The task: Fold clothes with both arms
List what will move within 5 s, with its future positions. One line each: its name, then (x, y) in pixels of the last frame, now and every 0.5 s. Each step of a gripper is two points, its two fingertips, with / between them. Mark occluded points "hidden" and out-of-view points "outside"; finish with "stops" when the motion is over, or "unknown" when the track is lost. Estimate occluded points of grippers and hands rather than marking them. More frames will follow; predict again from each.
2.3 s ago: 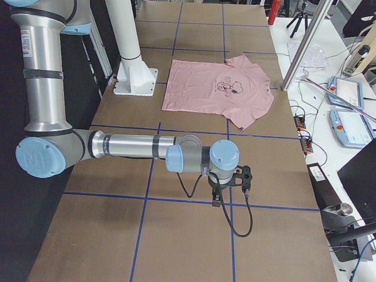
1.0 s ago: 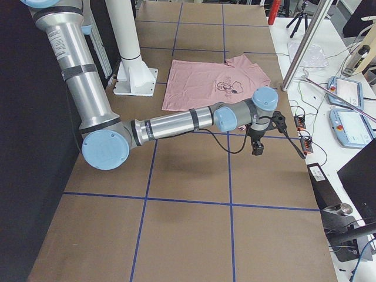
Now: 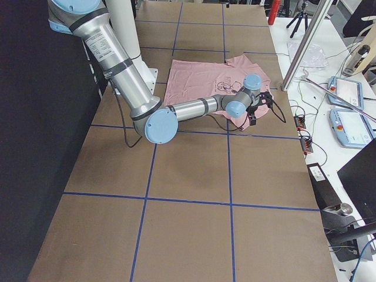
robot's left gripper: (231, 5)/(228, 8) (231, 4)/(228, 8) (231, 4)/(228, 8) (232, 4)/(228, 8) (232, 4)/(228, 8) (232, 4)/(228, 8) (231, 4)/(228, 7) (232, 4)/(228, 7) (232, 3)/(229, 7) (235, 5)/(233, 8) (236, 23)/(236, 28)
robot's right gripper: (246, 112)/(250, 125) (243, 117)/(246, 130) (241, 120)/(244, 132) (241, 122)/(243, 132) (242, 125)/(242, 128) (244, 116)/(244, 116) (247, 99)/(247, 100) (250, 91)/(250, 91) (250, 88)/(252, 93) (244, 82)/(246, 93) (237, 86)/(237, 98)

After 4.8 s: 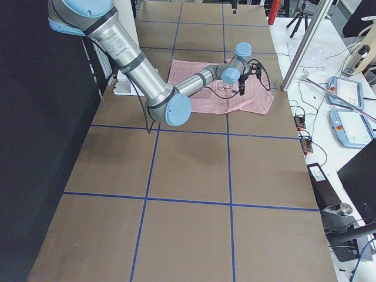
robot's left gripper: (236, 13)/(235, 17) (238, 32)/(239, 37) (243, 44)/(244, 50) (244, 49)/(245, 55) (242, 51)/(243, 58) (242, 52)/(243, 58) (243, 54)/(243, 58) (244, 56)/(244, 56) (245, 54)/(245, 54) (237, 64)/(237, 64) (242, 69)/(242, 69)
robot's right gripper: (239, 83)/(240, 95) (233, 89)/(235, 101) (229, 95)/(232, 106) (229, 96)/(232, 108) (229, 97)/(231, 108) stops

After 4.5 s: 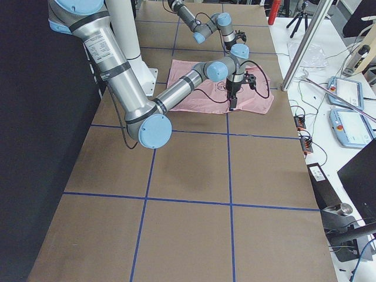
robot's left gripper: (236, 63)/(237, 63) (242, 69)/(242, 69) (244, 71)/(244, 71) (246, 71)/(246, 72) (242, 68)/(246, 72) (227, 57)/(229, 62) (216, 45)/(216, 49) (210, 40)/(210, 44) stops
robot's right gripper: (228, 99)/(230, 110) (228, 99)/(230, 111) (228, 99)/(230, 111) (227, 100)/(230, 111) (227, 99)/(229, 111) (221, 99)/(220, 112) (198, 94)/(196, 106) (182, 90)/(178, 102) (176, 96)/(172, 107) (171, 101)/(168, 112) (168, 101)/(164, 111)

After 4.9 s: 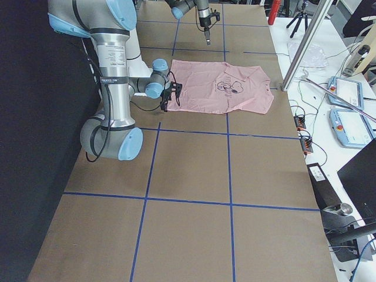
robot's left gripper: (208, 40)/(209, 45) (208, 40)/(209, 45) (208, 40)/(209, 45) (208, 40)/(209, 45) (208, 40)/(209, 45) (199, 46)/(200, 51) (180, 55)/(183, 60) (172, 58)/(175, 65) (172, 58)/(175, 65) (172, 59)/(175, 65) (173, 62)/(174, 64)
robot's right gripper: (169, 101)/(165, 111) (167, 102)/(163, 113) (167, 103)/(163, 113) (166, 108)/(165, 110) (165, 107)/(165, 108) (169, 103)/(169, 104) (171, 101)/(170, 101) (172, 98)/(172, 98) stops

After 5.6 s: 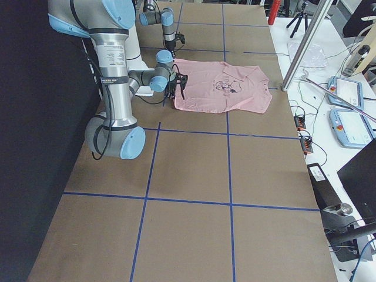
pink t-shirt: (219, 86) (209, 85) (200, 84) (201, 85) (206, 85) (212, 86) (217, 86) stops
robot's left gripper: (173, 62)/(173, 62) (170, 58)/(170, 58) (158, 49)/(158, 49) (159, 45)/(159, 45) (181, 46)/(181, 46) (204, 47)/(204, 47) (222, 51)/(222, 51) (228, 56)/(228, 56) (230, 57)/(230, 57) stops
robot's right gripper: (174, 98)/(174, 98) (169, 97)/(169, 97) (149, 93)/(149, 93) (156, 91)/(156, 91) (189, 92)/(189, 93) (217, 89)/(217, 90) (235, 94)/(235, 94) (241, 97)/(241, 97) (243, 100)/(243, 101) stops

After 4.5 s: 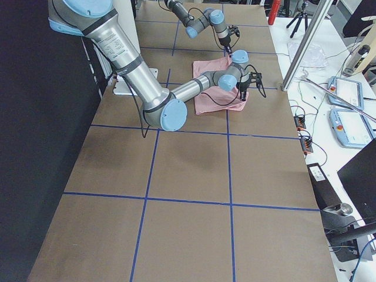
pink t-shirt: (220, 87) (220, 87) (220, 87) (220, 88) (220, 88) (220, 88) (220, 88) (220, 88) (220, 88) (220, 88) (207, 94)
robot's left gripper: (231, 57)/(231, 57) (231, 57)/(231, 58) (229, 54)/(232, 59) (227, 52)/(230, 59) stops
robot's right gripper: (244, 100)/(244, 101) (243, 100)/(243, 100) (241, 94)/(240, 103) (225, 89)/(223, 101) (207, 96)/(204, 107) (201, 101)/(198, 112) (200, 105)/(197, 115) (199, 106)/(197, 115) (198, 111)/(198, 113) (197, 111)/(197, 111) (180, 111)/(180, 111)

